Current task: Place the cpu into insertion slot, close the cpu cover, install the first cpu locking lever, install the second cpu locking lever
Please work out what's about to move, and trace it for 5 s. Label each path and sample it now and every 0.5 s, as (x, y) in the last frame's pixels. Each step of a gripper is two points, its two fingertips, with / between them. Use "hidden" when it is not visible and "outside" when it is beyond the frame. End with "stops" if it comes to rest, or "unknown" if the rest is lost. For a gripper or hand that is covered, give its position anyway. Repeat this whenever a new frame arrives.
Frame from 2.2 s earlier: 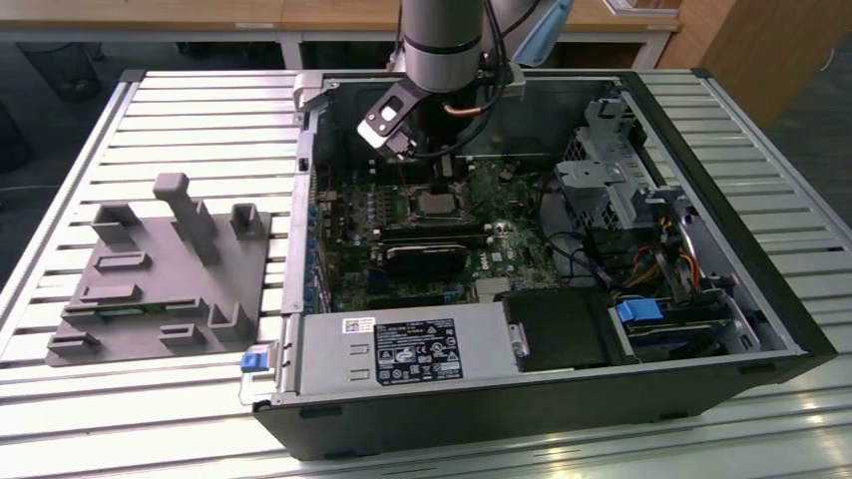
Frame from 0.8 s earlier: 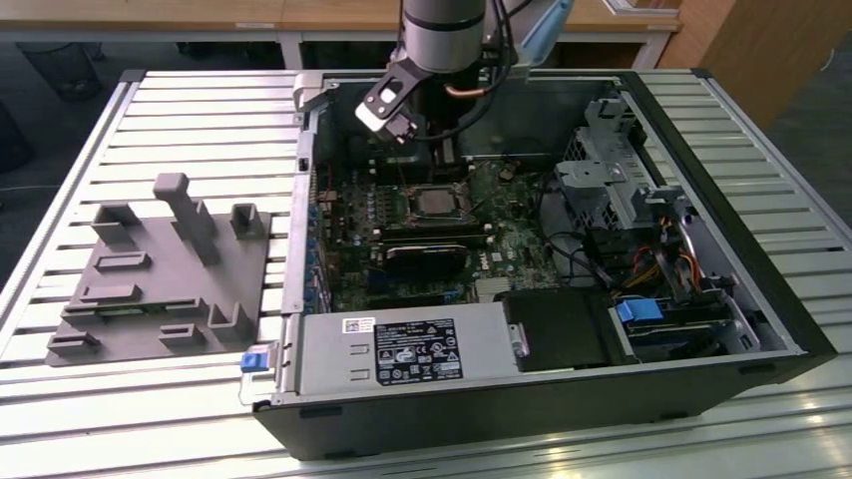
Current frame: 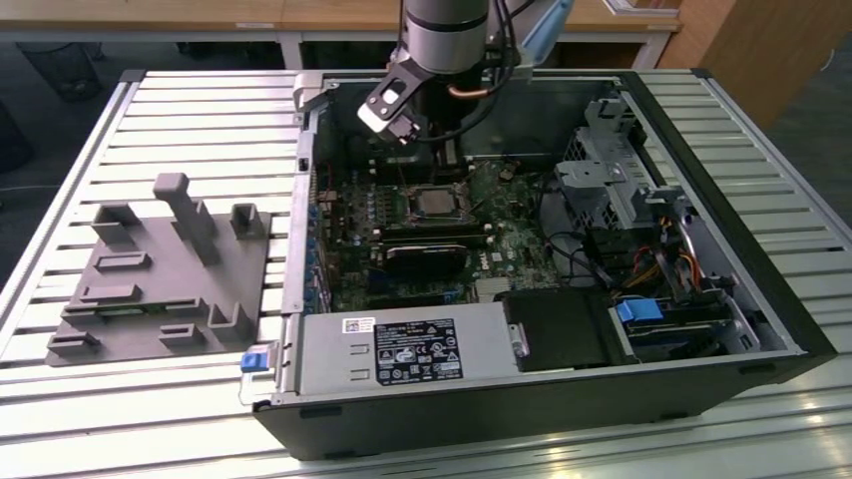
gripper: (443, 193)/(443, 193) (447, 190)/(447, 189) (449, 184)/(449, 184) (456, 184)/(456, 183) (461, 183)/(461, 183) (467, 183)/(466, 183) (471, 183)/(471, 182) (473, 183)/(473, 182) (478, 182)/(478, 182) (484, 182)/(483, 181) (488, 180)/(488, 180)

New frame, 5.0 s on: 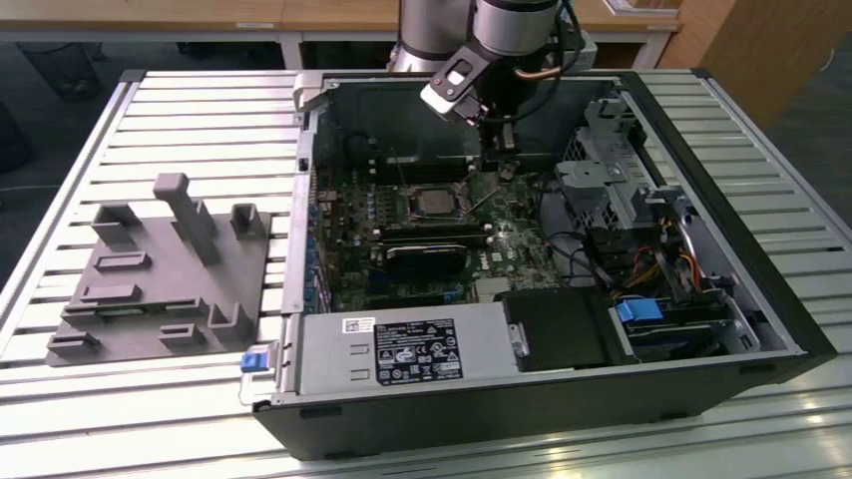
gripper: (488, 180)/(488, 180) (491, 180)/(491, 179) (494, 180)/(494, 179) (498, 179)/(498, 179) (502, 179)/(502, 179) (505, 179)/(505, 179) (507, 180)/(507, 180) (506, 183)/(506, 183) (502, 184)/(502, 184) (497, 185)/(497, 185) (491, 185)/(491, 185)

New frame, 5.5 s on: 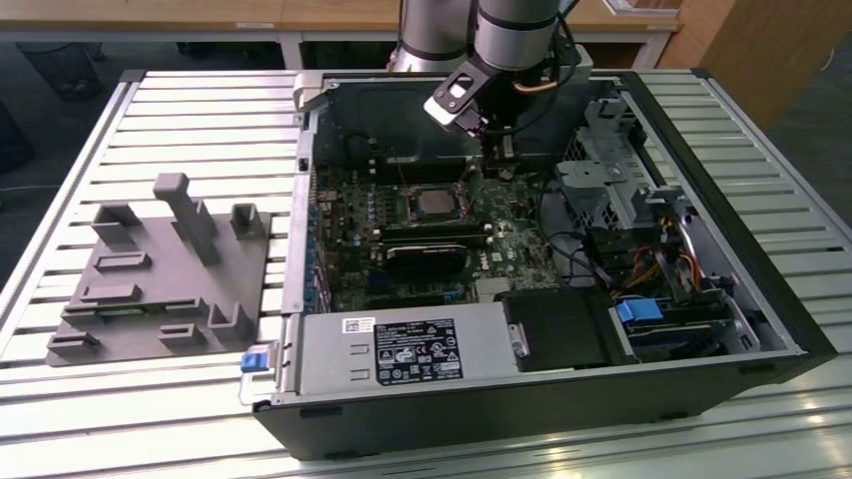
metal CPU socket cover: (470, 186) (468, 186) (467, 186) (465, 185) (463, 185) (445, 195) (438, 200) stops
gripper: (488, 186)/(488, 186) (486, 186)/(486, 186) (483, 187)/(483, 186) (479, 188)/(479, 188) (473, 190)/(473, 189) (468, 191)/(468, 191) (464, 193)/(464, 192) (460, 193)/(460, 193) (454, 194)/(454, 193) (449, 194)/(449, 194) (444, 194)/(444, 194)

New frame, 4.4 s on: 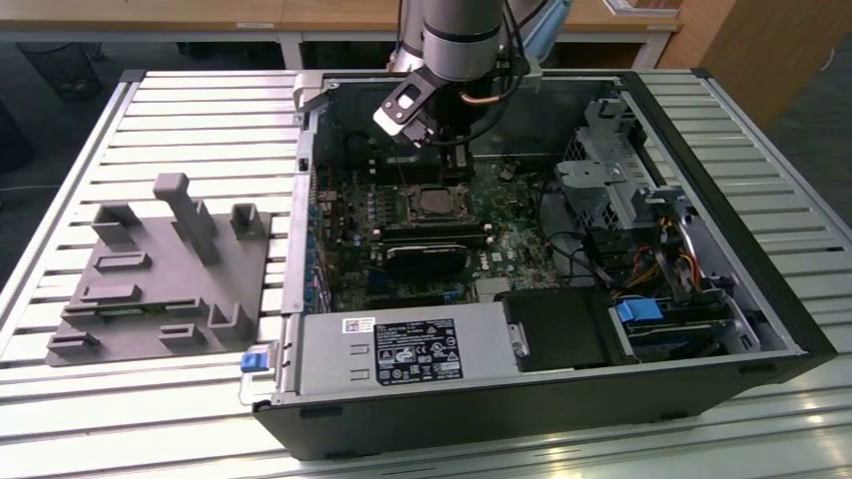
gripper: (450, 194)/(450, 194) (445, 194)/(445, 194) (442, 194)/(442, 194) (441, 195)/(441, 194) (441, 195)/(441, 194) (441, 194)/(441, 194) (441, 193)/(441, 193) (441, 192)/(441, 192) (442, 186)/(442, 186) (443, 178)/(443, 178) (443, 177)/(443, 176)

